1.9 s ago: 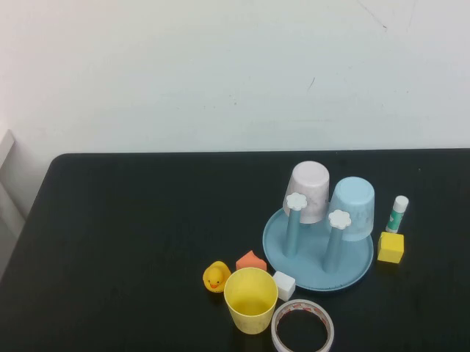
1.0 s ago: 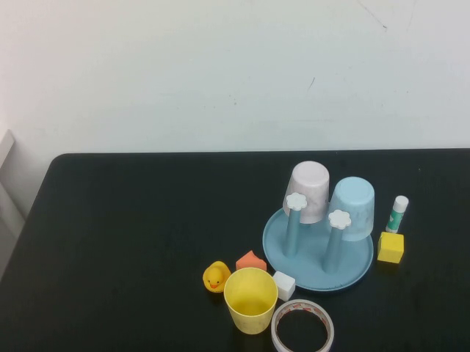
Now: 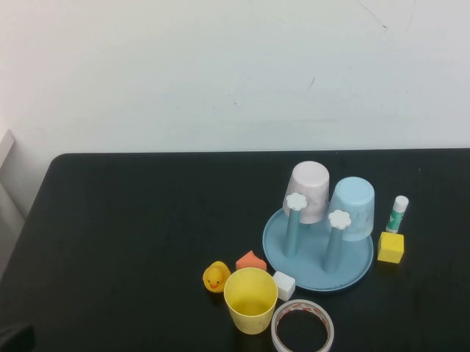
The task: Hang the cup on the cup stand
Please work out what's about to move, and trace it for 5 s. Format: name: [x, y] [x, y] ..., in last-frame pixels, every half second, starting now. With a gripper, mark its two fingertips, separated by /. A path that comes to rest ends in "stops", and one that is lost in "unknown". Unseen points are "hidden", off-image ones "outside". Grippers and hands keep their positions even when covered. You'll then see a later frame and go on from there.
yellow plastic cup: [251, 301] [251, 301] [251, 301] [251, 296] [249, 272] [247, 249] [236, 220] [199, 183] [206, 193] [215, 199] [221, 204]
robot's left gripper: [25, 333]/[25, 333] [82, 267]/[82, 267] [194, 261]/[204, 271] [239, 273]/[265, 291] [249, 301]/[257, 307] [256, 257]/[256, 258] [226, 214]/[227, 215] [164, 143]/[165, 143] [205, 189]/[205, 189] [214, 193]/[214, 193] [210, 191]/[211, 191]
robot's right gripper: outside outside outside outside outside outside outside outside [449, 301]/[451, 318] [340, 176]/[351, 215] [225, 165]/[247, 204]

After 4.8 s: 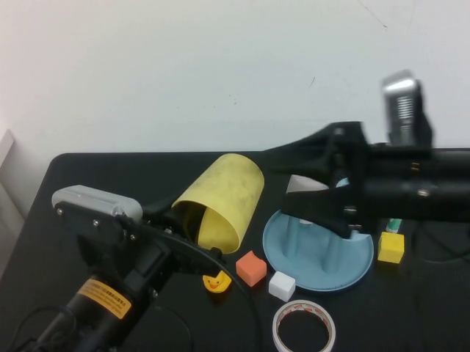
yellow plastic cup: [221, 203] [220, 205] [219, 206] [230, 202] [268, 171] [297, 166] [304, 181] [290, 171] [289, 188] [289, 205] [297, 221]
robot's left gripper: [211, 192]/[212, 192] [210, 191]/[210, 191] [212, 194]/[213, 195] [208, 191]/[231, 200] [161, 243]/[187, 258] [132, 285]/[132, 285] [134, 287]/[134, 287] [134, 287]/[134, 287] [132, 285]/[132, 285] [131, 285]/[132, 285] [128, 284]/[129, 284]
robot's right gripper: [259, 162]/[278, 201] [213, 166]/[235, 205] [214, 167]/[236, 206] [213, 169]/[234, 203] [268, 120]/[290, 132] [284, 151]/[308, 128] [288, 189]/[307, 161] [273, 166]/[290, 134] [271, 190]/[288, 161] [278, 199]/[297, 171] [310, 141]/[315, 134]

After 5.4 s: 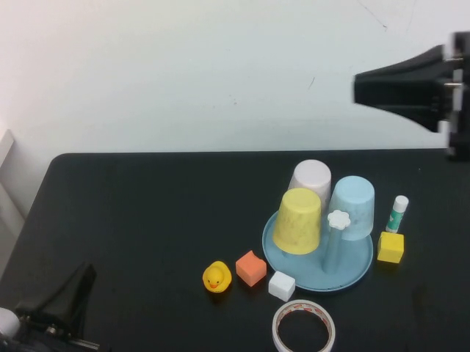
robot's left gripper: [94, 270]/[94, 270] [94, 270]/[94, 270] [94, 270]/[94, 270] [94, 270]/[94, 270] [107, 286]/[107, 286] outside outside outside outside outside outside
robot's right gripper: [351, 88]/[351, 88] [469, 178]/[469, 178] outside outside outside outside stops

